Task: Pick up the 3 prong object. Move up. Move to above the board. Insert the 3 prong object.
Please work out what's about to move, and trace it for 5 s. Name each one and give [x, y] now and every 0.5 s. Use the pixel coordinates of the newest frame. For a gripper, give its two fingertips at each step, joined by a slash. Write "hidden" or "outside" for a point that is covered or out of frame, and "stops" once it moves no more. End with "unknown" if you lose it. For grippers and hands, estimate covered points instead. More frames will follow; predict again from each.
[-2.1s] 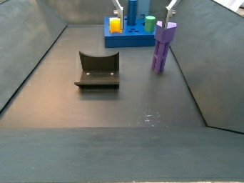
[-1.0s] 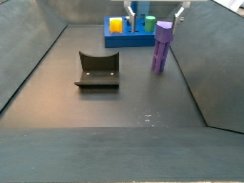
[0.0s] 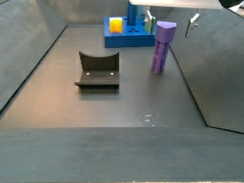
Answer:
purple 3 prong object: [163, 45] [163, 45] [163, 45] [161, 44] [161, 44] [162, 39] [164, 25] [167, 15] [170, 6] [162, 2] hidden
gripper: [152, 33]/[184, 36] [150, 30]/[180, 34] [149, 33]/[177, 37] [155, 32]/[168, 34] [154, 31]/[167, 33] [156, 26]/[169, 28] [158, 11]/[172, 14] outside outside outside outside

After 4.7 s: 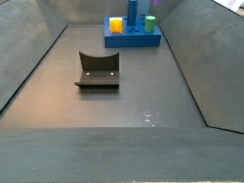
purple 3 prong object: [156, 1] hidden hidden hidden hidden hidden [134, 4] [134, 7] [136, 9] [135, 11] [136, 13]

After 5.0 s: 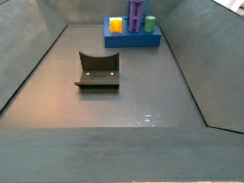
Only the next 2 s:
purple 3 prong object: [136, 13] [136, 13] [135, 13] [136, 15] [140, 19]
gripper: outside outside outside outside/[140, 2] [138, 11]/[145, 14]

